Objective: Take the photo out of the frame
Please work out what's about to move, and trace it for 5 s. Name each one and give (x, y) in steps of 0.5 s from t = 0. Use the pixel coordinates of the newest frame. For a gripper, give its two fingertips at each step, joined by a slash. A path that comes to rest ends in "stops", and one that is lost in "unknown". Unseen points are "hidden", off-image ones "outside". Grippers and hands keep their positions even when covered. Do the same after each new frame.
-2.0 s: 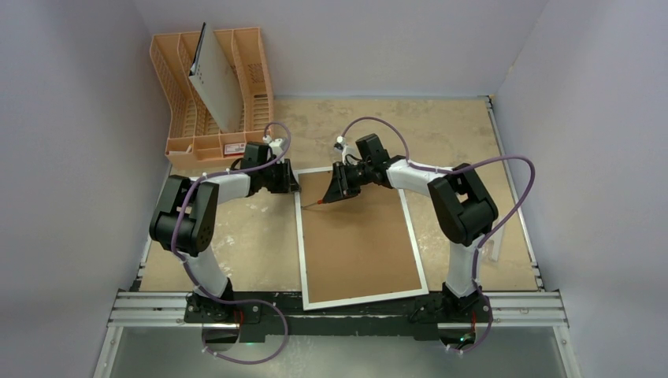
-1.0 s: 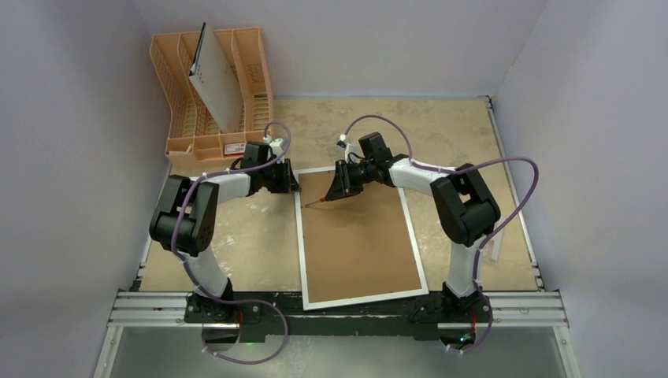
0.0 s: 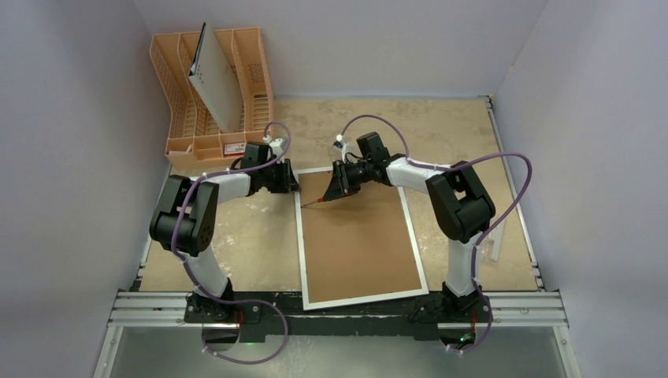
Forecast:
red and blue screwdriver: (322, 199) (322, 200) (318, 199) (309, 194) (299, 187) (309, 186) (350, 181) (377, 185) (382, 190) stops
robot's left gripper: (296, 189)/(300, 189) (296, 189)/(300, 189) (295, 188)/(298, 187) (293, 188)/(297, 187) (293, 188)/(297, 187) (293, 188)/(296, 187) (294, 192)/(298, 191) (297, 168)/(306, 172) (317, 169)/(322, 176) stops
robot's right gripper: (324, 199)/(327, 199) (323, 201)/(326, 201) (320, 200)/(323, 200) (308, 198)/(312, 197) (292, 185)/(297, 183) (290, 189)/(296, 187) (331, 162)/(337, 163) (378, 179)/(383, 180) (384, 181)/(389, 183) (386, 183)/(391, 185) (384, 187)/(389, 188)

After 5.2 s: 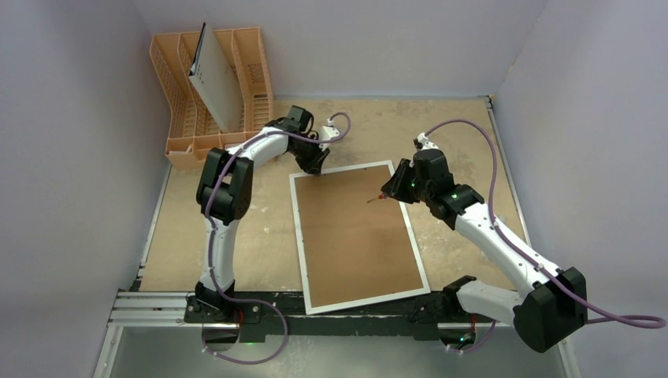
white picture frame with brown backing: (355, 233) (353, 231) (353, 223) (356, 223) (356, 224) (356, 224) (356, 224) (356, 224) (342, 220) (345, 227) (348, 230)
red and blue screwdriver: (383, 195) (385, 194) (387, 194) (388, 193) (388, 193) (387, 194) (386, 194) (386, 193) (385, 193) (385, 193) (407, 190)
robot's left gripper: (317, 171)/(319, 174) (311, 170)/(313, 172) (291, 175)/(294, 175) (285, 191)/(287, 191) (278, 198)/(285, 196) (308, 161)/(317, 165) (306, 170)/(316, 176) (309, 174)/(312, 176) (286, 179)/(289, 179) (281, 195)/(284, 194) (282, 204)/(284, 202)

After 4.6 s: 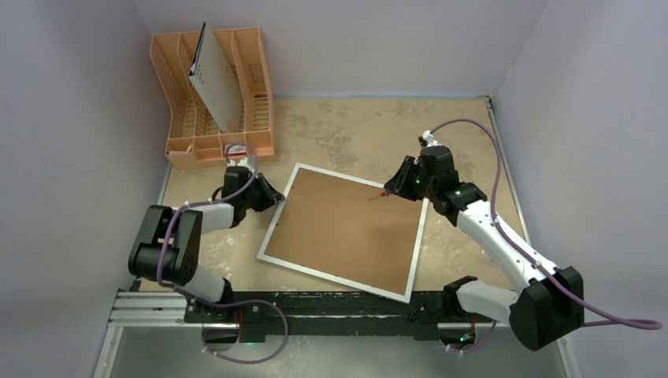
white picture frame with brown backing: (347, 229) (348, 231) (350, 232) (350, 232) (350, 232) (350, 231) (351, 227) (353, 217) (352, 225) stops
red and blue screwdriver: (385, 193) (414, 189) (420, 200) (417, 202) (418, 212) (419, 213) (420, 208) (417, 191) (416, 193) (417, 188) (408, 182)
robot's left gripper: (280, 200)/(283, 198) (280, 205)/(282, 203) (281, 202)/(284, 201) (281, 202)/(284, 201) (282, 202)/(285, 201) (283, 201)/(287, 200) (287, 198)/(290, 197) (285, 198)/(288, 198) (280, 212)/(286, 211) (274, 214)/(283, 212) (324, 184)/(330, 187)
robot's right gripper: (387, 185)/(392, 187) (402, 185)/(407, 187) (423, 194)/(425, 197) (423, 197)/(425, 201) (425, 199)/(427, 202) (429, 199)/(433, 206) (425, 201)/(430, 207) (419, 180)/(423, 184) (416, 184)/(420, 187) (416, 183)/(420, 186) (386, 163)/(388, 164)

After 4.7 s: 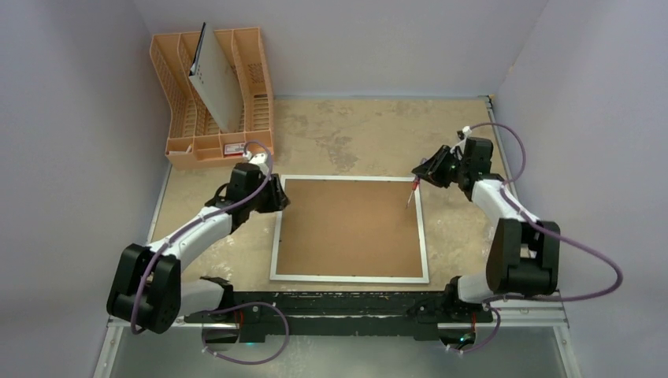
red and blue screwdriver: (416, 182) (401, 183) (385, 183) (377, 185) (372, 191) (368, 197) (364, 199) (361, 199) stops
robot's left gripper: (280, 201)/(290, 201) (352, 192)/(357, 196) (377, 195)/(382, 200) (377, 202)/(378, 202) (360, 209)/(361, 210) (353, 208)/(353, 209) (350, 209)/(350, 211) (349, 209)/(349, 211) (348, 205)/(349, 207) (347, 201)/(348, 208) (303, 177)/(313, 187)
robot's right gripper: (413, 171)/(417, 174) (377, 164)/(380, 165) (375, 169)/(379, 170) (377, 169)/(381, 171) (378, 162)/(395, 165) (370, 184)/(378, 182) (362, 201)/(367, 198) stops

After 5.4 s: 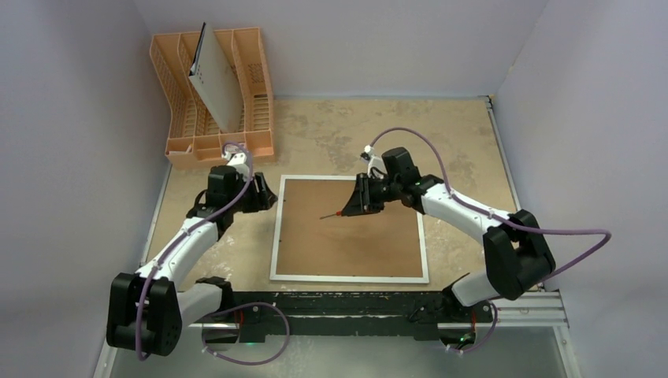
red and blue screwdriver: (341, 213) (320, 230) (309, 236) (304, 235) (302, 235) (301, 235) (298, 236) (294, 234) (288, 228) (281, 224) (290, 225)
robot's left gripper: (263, 198)/(276, 197) (267, 214)/(279, 211) (272, 220)/(281, 218) (272, 222)/(281, 221) stops
robot's right gripper: (343, 212)/(346, 213) (316, 230)/(319, 230) (310, 234)/(314, 235) (306, 235)/(309, 235) (304, 234)/(307, 235) (303, 235)/(306, 236) (299, 237)/(303, 238) (294, 231)/(297, 231) (286, 230)/(291, 229) (276, 219)/(281, 218) (278, 221)/(284, 220)

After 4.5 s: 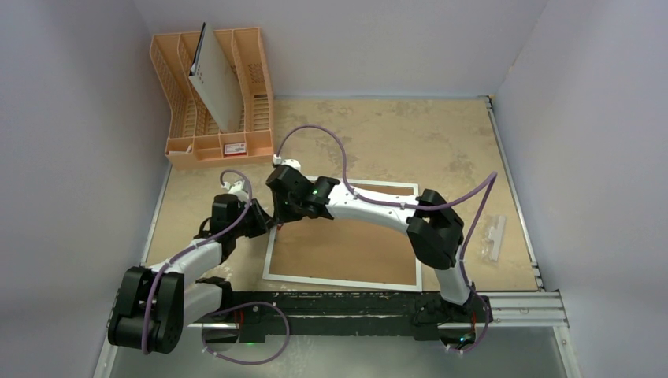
red and blue screwdriver: (281, 223) (290, 226) (300, 228) (306, 233) (308, 242) stops
robot's right gripper: (276, 219)/(281, 218) (279, 222)/(285, 220) (305, 219)/(309, 220) (307, 226)/(311, 228) (309, 234)/(313, 236) stops

